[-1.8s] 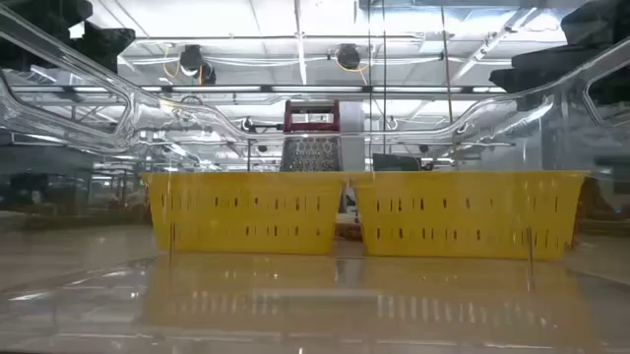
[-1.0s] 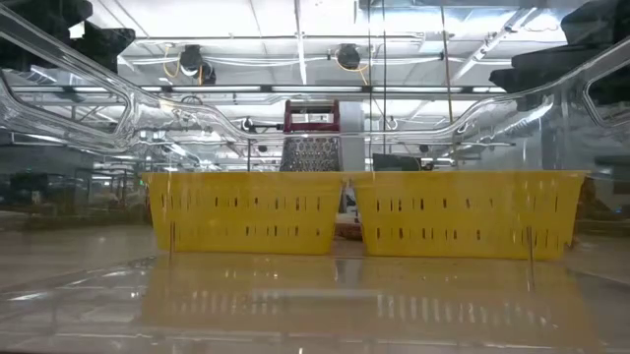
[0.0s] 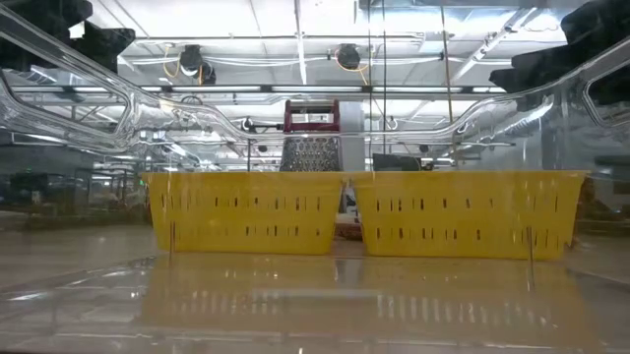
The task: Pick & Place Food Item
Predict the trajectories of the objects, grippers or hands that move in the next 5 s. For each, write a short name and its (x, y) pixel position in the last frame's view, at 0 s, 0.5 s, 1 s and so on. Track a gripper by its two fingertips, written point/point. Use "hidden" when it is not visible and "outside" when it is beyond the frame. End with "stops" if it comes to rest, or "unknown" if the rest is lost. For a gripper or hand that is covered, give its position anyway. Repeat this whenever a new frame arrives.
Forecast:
blue frosted donut: hidden hidden hidden hidden hidden hidden hidden hidden hidden (384, 93) (363, 91)
robot's left gripper: (133, 34)/(90, 9) (133, 34)/(90, 9) (133, 34)/(90, 9) (133, 34)/(90, 9) (133, 34)/(90, 9) (133, 34)/(90, 9) (133, 34)/(90, 9) (133, 34)/(90, 9) (133, 34)/(90, 9) (132, 1)/outside (168, 62)/(157, 23)
robot's right gripper: (512, 89)/(492, 100) (512, 89)/(492, 100) (512, 89)/(492, 100) (513, 30)/(493, 57) (491, 39)/(484, 64) (453, 125)/(474, 140) (459, 204)/(486, 208) (453, 224)/(476, 227) (428, 190)/(431, 192) (388, 102)/(389, 106) (360, 82)/(360, 85)

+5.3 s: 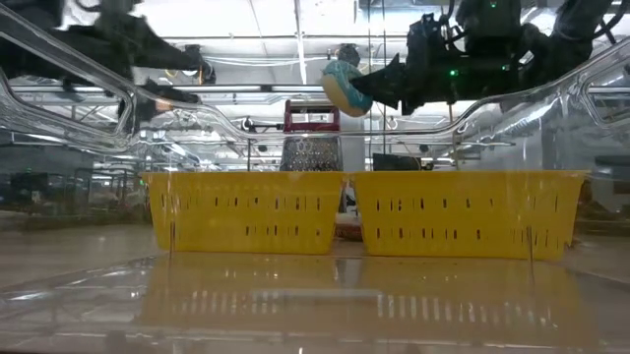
blue frosted donut: (346, 88) (343, 84) (348, 85) (342, 83) (329, 78) (276, 74) (232, 120) (216, 161) (205, 178) (205, 196) (219, 224)
yellow plastic basket: (245, 211) (245, 211) (245, 211) (245, 211) (245, 211) (245, 211) (245, 211) (244, 211) (243, 211) (231, 211) (222, 211)
robot's left gripper: (204, 97)/(207, 66) (293, 67)/(309, 48) (329, 76)/(349, 59) (327, 74)/(346, 57) (332, 75)/(339, 68) (273, 47)/(274, 45) (229, 110)/(230, 109) (217, 167)/(221, 164) (204, 177)/(222, 166) (185, 177)/(220, 157) (191, 163)/(223, 142)
robot's right gripper: (350, 88)/(351, 90) (346, 83)/(346, 84) (346, 80)/(347, 81) (348, 81)/(349, 82) (346, 75)/(347, 77) (364, 47)/(367, 61) (379, 27)/(378, 46) (379, 25)/(378, 42) stops

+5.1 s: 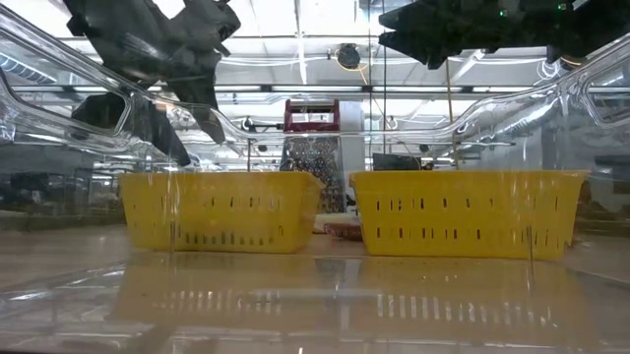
chocolate frosted donut: hidden hidden hidden hidden hidden (228, 106) (219, 88) (211, 113) (214, 141) (215, 147) (215, 147)
robot's left gripper: (191, 163)/(223, 142) (179, 177)/(207, 171) (179, 218)/(208, 219) (194, 221)/(212, 221) (212, 180)/(214, 180) (239, 100)/(240, 99) (213, 106)/(214, 105) (213, 113)/(214, 112) (215, 150)/(216, 149) stops

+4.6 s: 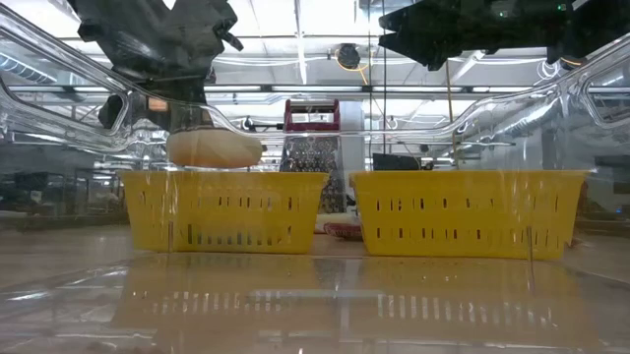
chocolate frosted donut: (215, 147) (215, 147) (215, 147) (211, 152) (207, 157) (204, 167) (206, 189) stops
yellow plastic basket: (223, 211) (223, 211) (223, 211) (223, 211) (223, 211) (222, 211) (217, 211) (211, 211) stops
robot's left gripper: (215, 150)/(216, 150) (215, 151)/(216, 150) (215, 151)/(215, 150) (213, 152)/(213, 151) (209, 153)/(211, 151) (198, 179)/(200, 178) (189, 199)/(199, 194) (187, 184)/(214, 168) (206, 84)/(227, 59) (215, 71)/(225, 47) (241, 117)/(244, 90)
robot's right gripper: (379, 25)/(378, 42) (379, 26)/(378, 44) (379, 26)/(378, 44) (379, 26)/(378, 43) (379, 26)/(378, 43) (379, 26)/(378, 43) (379, 26)/(378, 43) (379, 26)/(378, 43) (378, 66)/(379, 80) (341, 167)/(355, 176) (335, 205)/(351, 210)

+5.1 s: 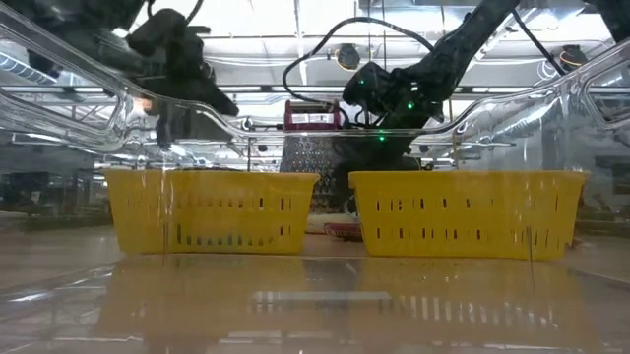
pale green frosted donut: (331, 222) (328, 222) (326, 222) (309, 185) (293, 148) (277, 110) (272, 103) (267, 96) (264, 101) (267, 153) (265, 153)
robot's left gripper: (235, 130)/(238, 105) (244, 126)/(248, 99) (243, 128)/(249, 102) (245, 130)/(256, 100) (258, 117)/(269, 85) (268, 120)/(280, 90) (273, 98)/(274, 95) (261, 75)/(261, 72) (268, 105)/(269, 104) (269, 150)/(273, 148) (267, 152)/(274, 147)
robot's right gripper: (338, 208)/(354, 212) (340, 226)/(355, 228) (328, 216)/(333, 217) (307, 142)/(307, 143) (290, 108)/(291, 109) (288, 103)/(288, 104) (289, 98)/(291, 99) (348, 63)/(347, 68) (367, 59)/(367, 63) (375, 53)/(375, 58) (377, 55)/(376, 60)

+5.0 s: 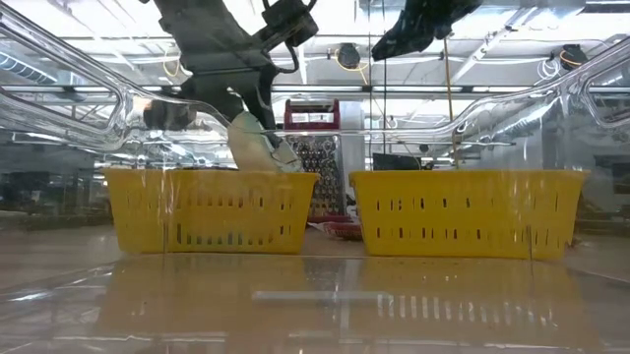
pale green frosted donut: (265, 153) (263, 157) (277, 170) (287, 174) (292, 168) stops
robot's left gripper: (267, 152)/(274, 147) (256, 159)/(288, 139) (261, 159)/(301, 131) (246, 163)/(280, 142) (261, 129)/(289, 102) (210, 113)/(229, 101) (194, 142)/(208, 138) (221, 136)/(224, 121) (221, 151)/(225, 138) (224, 150)/(228, 137) (242, 124)/(247, 107)
robot's right gripper: (377, 55)/(376, 60) (379, 58)/(378, 62) (379, 57)/(378, 62) (379, 58)/(378, 62) (380, 58)/(379, 63) (389, 70)/(387, 74) (424, 131)/(424, 134) (478, 197)/(478, 198) (505, 236)/(504, 239) (509, 241)/(509, 242) (439, 159)/(439, 159)

